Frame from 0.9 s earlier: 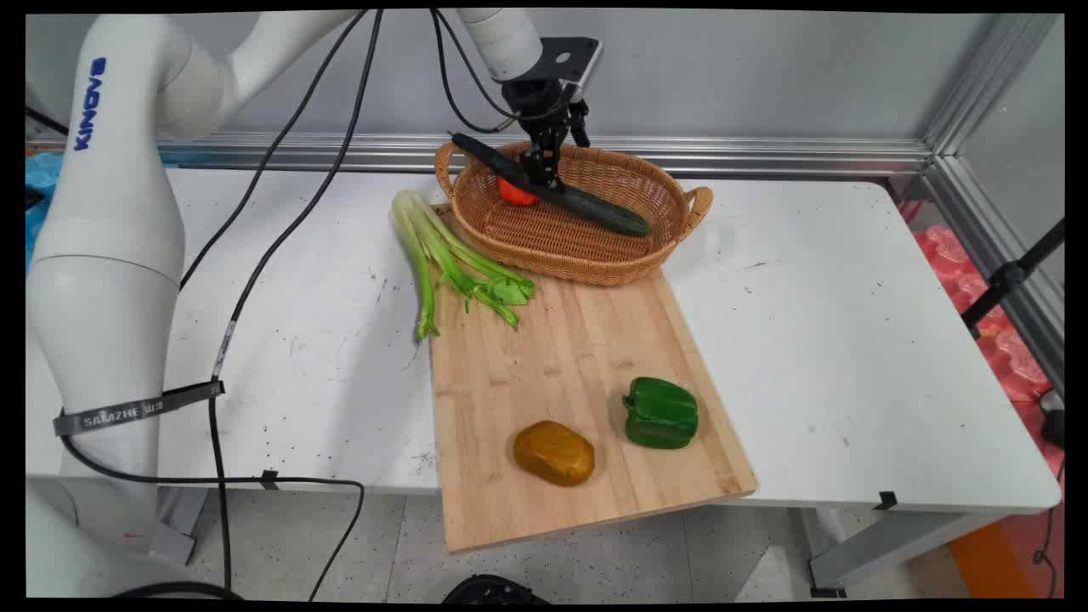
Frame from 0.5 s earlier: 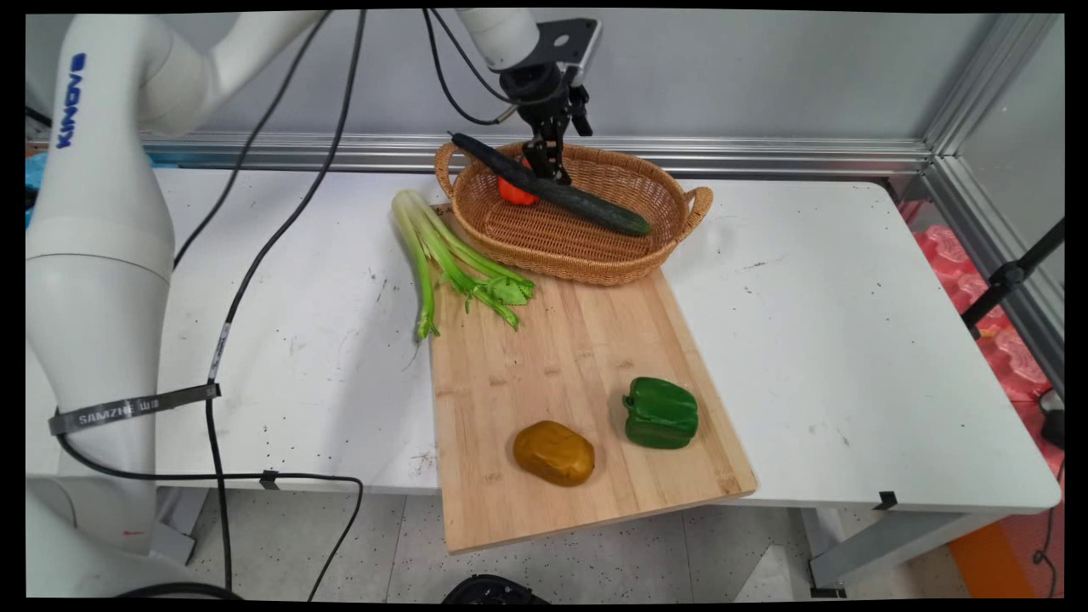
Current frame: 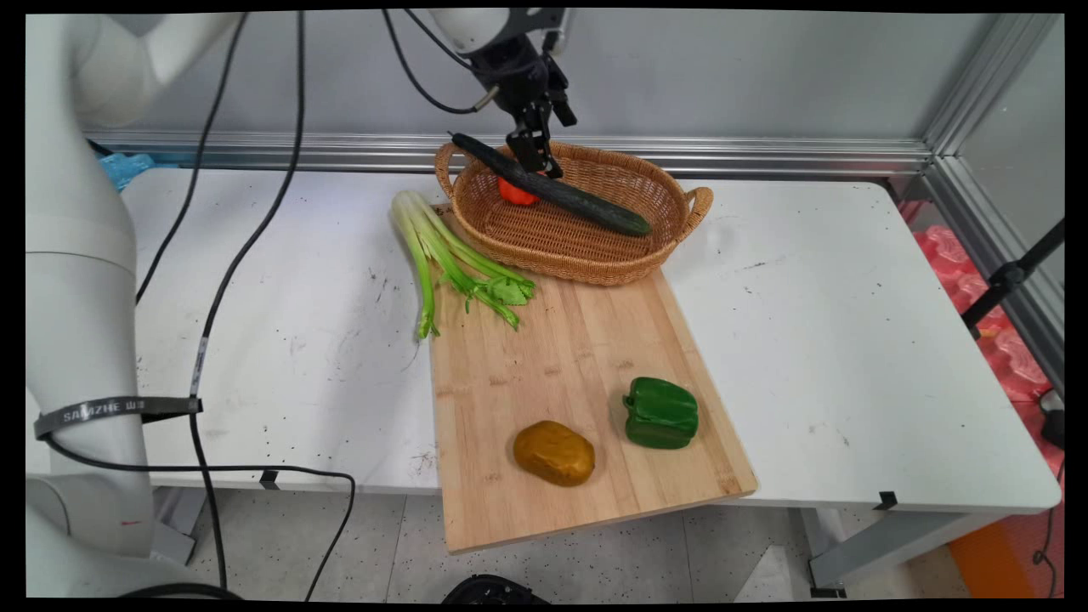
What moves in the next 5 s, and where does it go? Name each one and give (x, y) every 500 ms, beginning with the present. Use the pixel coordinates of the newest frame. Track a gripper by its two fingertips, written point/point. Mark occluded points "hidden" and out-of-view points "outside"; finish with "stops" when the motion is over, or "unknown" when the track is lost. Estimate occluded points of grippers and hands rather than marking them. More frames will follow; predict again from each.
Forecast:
brown potato: (554, 452) (554, 452) (554, 452) (554, 452) (554, 452) (554, 452) (554, 452) (554, 452) (554, 452) (553, 451) (543, 420)
robot gripper: (537, 177)/(558, 172) (513, 191)/(526, 154) (478, 219)/(489, 161) (427, 270)/(444, 207) (421, 337)/(449, 266) (448, 391)/(479, 316) (488, 434)/(519, 359) (529, 476)/(558, 401) (544, 482)/(567, 417) (553, 478)/(569, 427) (544, 449)/(557, 398)

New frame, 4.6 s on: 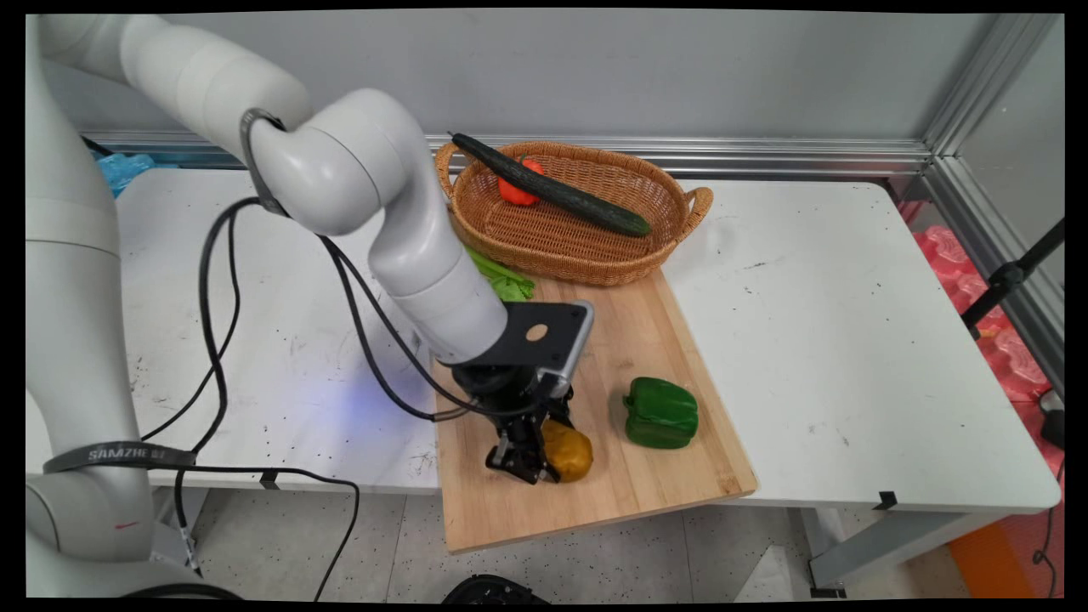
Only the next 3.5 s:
brown potato: (552, 450) (541, 412) (529, 374) (523, 279) (517, 199) (524, 174) (532, 185) (536, 206)
robot gripper: (554, 478)/(569, 428) (541, 442)/(554, 390) (529, 406)/(539, 352) (525, 311)/(528, 258) (520, 226)/(524, 180) (532, 194)/(528, 158) (544, 202)/(539, 171) (547, 221)/(544, 190)

